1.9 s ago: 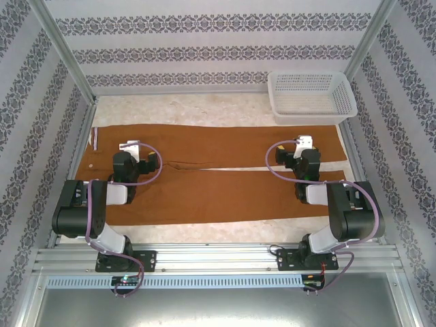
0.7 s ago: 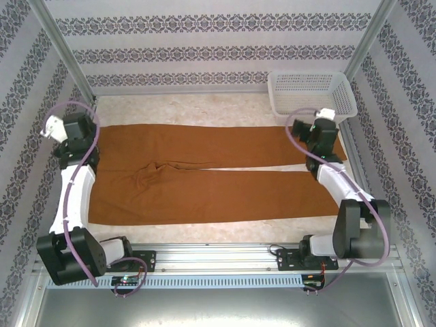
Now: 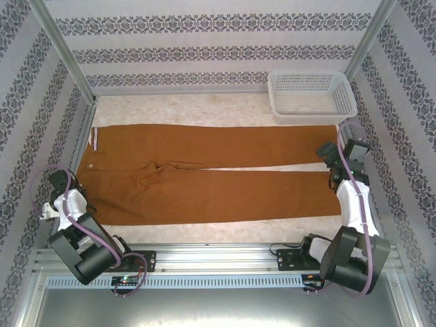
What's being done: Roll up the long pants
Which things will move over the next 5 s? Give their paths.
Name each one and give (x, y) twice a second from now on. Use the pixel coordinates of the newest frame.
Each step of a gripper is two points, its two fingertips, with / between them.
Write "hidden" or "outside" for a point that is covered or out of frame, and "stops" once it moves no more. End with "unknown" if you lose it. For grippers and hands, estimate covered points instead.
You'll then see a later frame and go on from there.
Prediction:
brown long pants: (206, 174) (205, 175) (202, 179) (202, 179) (205, 173) (206, 172) (207, 169) (207, 168) (208, 164) (210, 155) (213, 146)
robot's left gripper: (77, 228)/(77, 203) (80, 230)/(80, 211) (78, 219)/(78, 219) (78, 219)/(78, 219) (77, 202)/(77, 202) (77, 194)/(77, 194) (78, 194)/(78, 194) (75, 182)/(75, 181) (77, 183)/(77, 183) (79, 184)/(79, 184) (84, 174)/(84, 173)
robot's right gripper: (326, 150)/(342, 167) (340, 174)/(348, 196) (335, 192)/(340, 213) (337, 211)/(338, 213) (346, 203)/(346, 204) (331, 204)/(334, 221) (334, 211)/(334, 212) (339, 194)/(342, 212) (326, 217)/(327, 223) (335, 211)/(335, 211) (347, 183)/(347, 184)

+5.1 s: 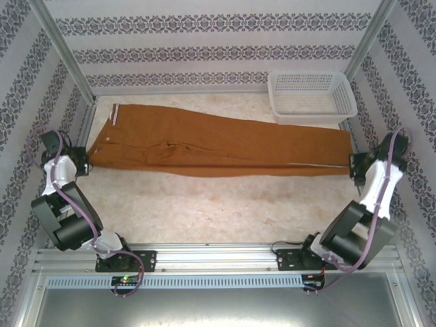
brown long pants: (213, 144) (222, 136) (225, 135) (226, 134) (227, 135) (227, 135) (229, 140) (231, 143) (231, 143) (226, 146) (210, 157)
robot's left gripper: (85, 161)/(85, 161) (92, 117)/(92, 117) (109, 98)/(109, 98) (109, 98)/(109, 97) (110, 95)/(110, 95) (112, 99)/(112, 98) (113, 98)/(113, 98) (117, 101)/(117, 83) (136, 85)/(136, 85) (135, 128)/(135, 128) (102, 162)/(103, 162)
robot's right gripper: (352, 170)/(352, 171) (354, 125)/(354, 126) (351, 128)/(351, 129) (359, 132)/(359, 132) (355, 138)/(355, 138) (355, 143)/(355, 143) (356, 152)/(356, 152) (357, 119)/(371, 137) (321, 132)/(321, 133) (302, 142)/(302, 142) (300, 141)/(301, 142)

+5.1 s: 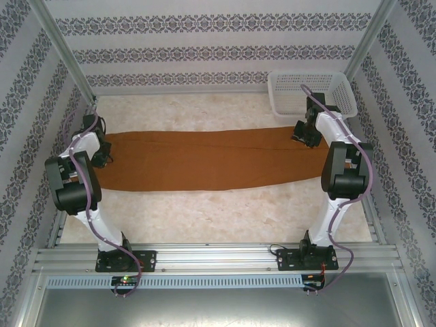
robot's left gripper: (99, 163)/(101, 158) (96, 149)/(106, 127) (104, 150)/(113, 129) (108, 145)/(116, 125) (110, 145)/(117, 125) (109, 144)/(116, 124) (109, 144)/(116, 124) (109, 144)/(116, 123) (106, 139)/(113, 118) (103, 139)/(110, 117) (101, 136)/(108, 116)
robot's right gripper: (297, 140)/(305, 144) (330, 140)/(342, 153) (330, 133)/(339, 145) (320, 145)/(329, 155) (321, 153)/(329, 162) (323, 146)/(331, 156) (322, 152)/(325, 156) (327, 148)/(327, 148) (331, 131)/(332, 131) (323, 131)/(324, 131) (321, 130)/(322, 131)

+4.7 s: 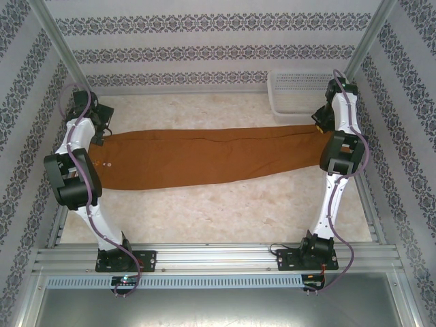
brown long pants: (207, 156) (207, 156) (207, 156) (206, 163) (206, 166) (208, 165) (207, 166) (207, 166) (203, 165) (195, 163) (192, 163)
robot's left gripper: (101, 137)/(108, 115) (104, 130)/(105, 126) (118, 159)/(118, 158) (104, 179)/(104, 179) (91, 170)/(91, 169) (91, 166)/(95, 152) (104, 151)/(104, 151) (121, 156)/(121, 156) (130, 161)/(130, 161) (115, 154)/(115, 154) (114, 157)/(123, 137)
robot's right gripper: (321, 131)/(322, 131) (322, 131)/(322, 131) (322, 130)/(323, 130) (326, 136)/(326, 136) (327, 122)/(327, 123) (316, 115)/(331, 128) (322, 111)/(342, 125) (324, 141)/(325, 141) (316, 156)/(317, 156) (314, 169)/(314, 170) (318, 140)/(340, 151)

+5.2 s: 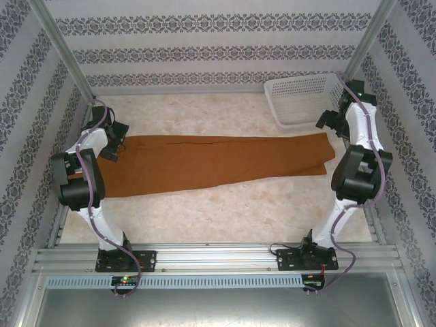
brown long pants: (192, 163) (192, 163) (191, 165) (190, 167) (189, 168) (194, 169) (226, 170) (207, 170) (185, 166) (176, 169) (169, 172)
robot's left gripper: (116, 154)/(124, 133) (115, 153)/(123, 131) (116, 153)/(123, 131) (116, 153)/(123, 131) (116, 152)/(123, 130) (116, 151)/(123, 130) (114, 149)/(121, 126) (112, 144)/(118, 121) (108, 143)/(115, 120) (97, 136)/(105, 112) (111, 134)/(113, 128)
robot's right gripper: (324, 129)/(346, 140) (312, 155)/(333, 163) (312, 164)/(324, 167) (308, 168)/(327, 171) (301, 180)/(312, 183) (302, 188)/(302, 189) (361, 150)/(361, 150) (287, 139)/(288, 139) (178, 118)/(178, 118) (126, 152)/(129, 154) (157, 140)/(162, 143)

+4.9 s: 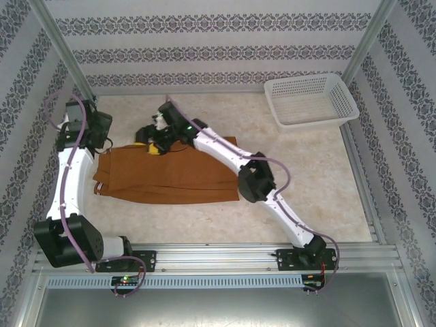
brown long pants: (169, 172) (169, 172) (169, 172) (189, 167) (206, 164) (201, 167) (199, 168) stops
robot's left gripper: (101, 135)/(106, 120) (154, 154)/(154, 154) (166, 148)/(166, 148) (169, 143)/(169, 142) (189, 143)/(189, 143) (203, 148)/(203, 147) (201, 126)/(206, 120) (211, 132)/(222, 115) (238, 125)/(245, 107) (237, 133)/(247, 116) (232, 138)/(245, 123)
robot's right gripper: (136, 142)/(147, 150) (226, 142)/(246, 149) (228, 166)/(238, 169) (247, 155)/(247, 155) (256, 146)/(257, 146) (238, 162)/(238, 162) (231, 166)/(238, 167) (222, 163)/(242, 166) (231, 162)/(250, 165) (241, 170)/(242, 170) (242, 170)/(242, 170)

